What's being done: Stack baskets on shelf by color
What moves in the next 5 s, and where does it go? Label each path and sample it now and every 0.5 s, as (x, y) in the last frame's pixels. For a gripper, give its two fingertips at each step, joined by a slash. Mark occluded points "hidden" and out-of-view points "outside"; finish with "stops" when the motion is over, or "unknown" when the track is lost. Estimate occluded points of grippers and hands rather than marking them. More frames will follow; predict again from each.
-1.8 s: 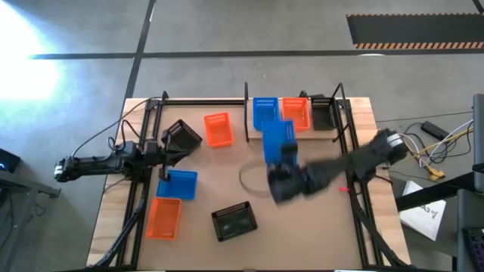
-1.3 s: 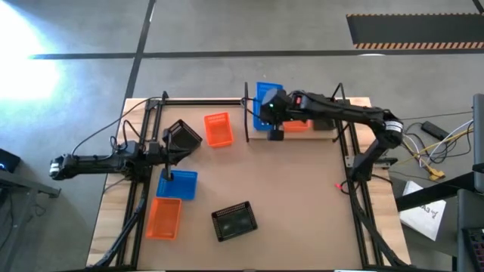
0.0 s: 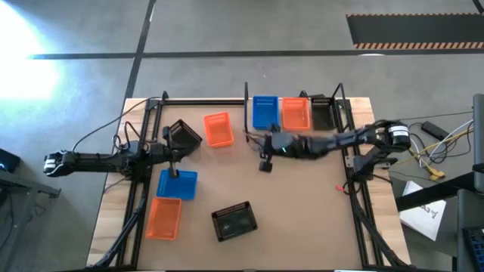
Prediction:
orange plastic basket: (219, 129) (219, 129) (219, 129) (239, 129) (272, 129) (291, 119) (299, 104) (295, 107) (294, 111) stops
robot's left gripper: (194, 148)/(194, 148) (214, 138)/(215, 139) (226, 140)/(227, 149) (216, 150)/(216, 150) (246, 150)/(246, 150) (298, 124)/(298, 124) (296, 118)/(296, 118) (294, 115)/(294, 119) (287, 117)/(288, 124) (247, 139)/(247, 146) (215, 166)/(217, 172)
robot's right gripper: (252, 146)/(253, 141) (271, 148)/(272, 146) (283, 158)/(284, 156) (285, 168)/(286, 165) (297, 177)/(297, 175) (295, 183)/(296, 181) (295, 184)/(296, 182) (295, 183)/(296, 181) (295, 182)/(296, 180) (289, 180)/(290, 178) (271, 213)/(269, 204)

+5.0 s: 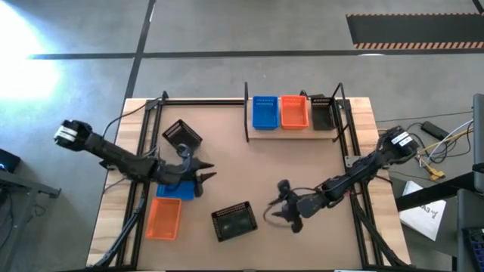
black plastic basket: (234, 221) (234, 220) (237, 218) (274, 172) (313, 121) (323, 107) (321, 110) stops
black plastic basket: (182, 138) (182, 138) (182, 138) (182, 138) (182, 138) (182, 138) (182, 138) (182, 138) (182, 138) (183, 138) (194, 145)
robot's left gripper: (215, 166)/(217, 172) (222, 175)/(223, 181) (226, 179)/(228, 185) (227, 179)/(229, 185) (230, 170)/(232, 176) (231, 154)/(234, 161) (231, 155)/(234, 161) (230, 153)/(233, 159) (205, 135)/(210, 139) (196, 144)/(202, 150) (200, 151)/(202, 153)
robot's right gripper: (271, 213)/(269, 204) (261, 212)/(256, 210) (255, 216)/(252, 215) (279, 193)/(279, 193) (311, 127)/(311, 127) (326, 124)/(326, 124) (326, 124)/(325, 120) (295, 135)/(296, 131) (284, 157)/(284, 156) (276, 164)/(276, 163) (276, 169)/(276, 168)

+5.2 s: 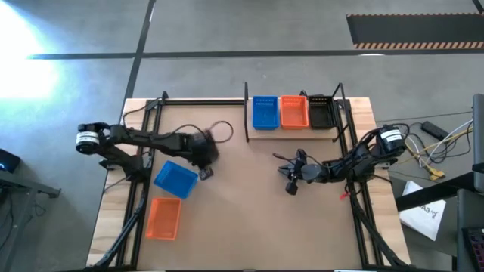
black plastic basket: (202, 149) (249, 185) (267, 183) (285, 181) (284, 181) (284, 180) (291, 174) (304, 162) (311, 127) (322, 107) (321, 110)
robot's left gripper: (214, 162)/(214, 163) (251, 200)/(251, 200) (281, 198)/(281, 199) (285, 192)/(282, 201) (258, 166)/(259, 176) (250, 168)/(252, 177) stops
robot's right gripper: (278, 169)/(278, 168) (289, 185)/(290, 184) (300, 199)/(300, 198) (298, 214)/(298, 212) (284, 209)/(284, 206) (273, 200)/(275, 192) (273, 197)/(275, 194) (294, 185)/(294, 185) (311, 144)/(311, 144) (324, 122)/(324, 121) (322, 122)/(321, 116)

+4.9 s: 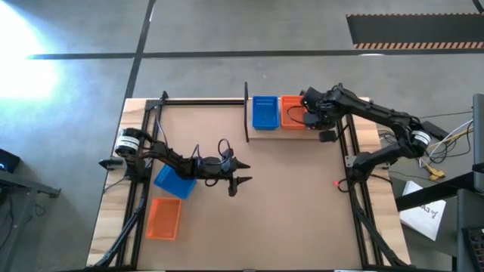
robot's left gripper: (252, 167)/(254, 177) (256, 165)/(257, 175) (255, 164)/(256, 174) (256, 165)/(256, 176) (256, 166)/(256, 176) (256, 166)/(257, 176) (256, 165)/(257, 176) (255, 166)/(256, 176) (218, 163)/(221, 173) (192, 185)/(199, 192) (188, 186)/(194, 191)
robot's right gripper: (320, 123)/(319, 120) (300, 134)/(302, 129) (310, 118)/(311, 116) (320, 99)/(320, 99) (308, 101)/(308, 101) (315, 104)/(315, 104) (306, 115)/(306, 114) (304, 112)/(304, 112) (283, 153)/(283, 153) (281, 169)/(281, 169) (273, 186)/(273, 186)

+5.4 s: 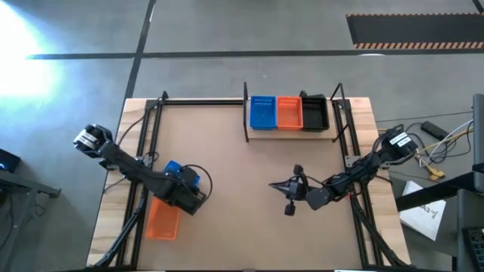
blue plastic basket: (178, 180) (203, 179) (270, 134) (266, 107) (263, 111) stops
orange plastic basket: (163, 218) (163, 218) (163, 218) (163, 218) (163, 218) (163, 218) (163, 218) (170, 216) (201, 204) (232, 193) (257, 184)
robot's left gripper: (192, 187)/(198, 192) (214, 198)/(214, 198) (262, 150)/(262, 150) (270, 115)/(270, 115) (264, 117)/(264, 119) (267, 119)/(267, 127) (210, 145)/(212, 152) (172, 216)/(172, 225) (169, 239)/(169, 248) (203, 222)/(203, 222) (256, 197)/(256, 197)
robot's right gripper: (273, 185)/(273, 185) (277, 180)/(277, 180) (290, 179)/(290, 178) (284, 180)/(285, 180) (286, 178)/(286, 178) (286, 178)/(286, 178) (279, 179)/(279, 178) (267, 180)/(269, 175) (265, 182)/(267, 176) (278, 187)/(279, 182) (294, 194)/(294, 189)

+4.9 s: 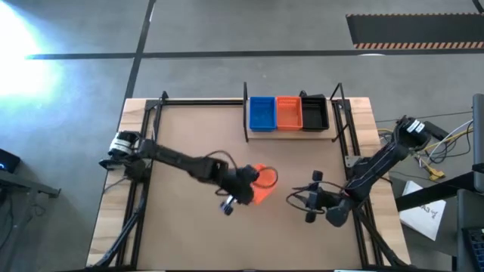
orange plastic basket: (257, 184) (259, 184) (259, 185) (261, 178) (271, 157) (282, 133) (288, 111) stops
robot's left gripper: (254, 201)/(254, 201) (257, 198)/(257, 198) (253, 203)/(253, 203) (253, 195)/(250, 198) (249, 166)/(247, 175) (238, 157)/(240, 167) (239, 159)/(241, 169) stops
robot's right gripper: (292, 194)/(293, 190) (291, 182)/(290, 176) (279, 185)/(275, 183) (276, 186)/(275, 186) (278, 179)/(278, 179) (280, 166)/(280, 166) (282, 129)/(282, 129) (286, 125)/(286, 125) (286, 125)/(286, 120) (286, 131)/(286, 124) (284, 128)/(284, 127)

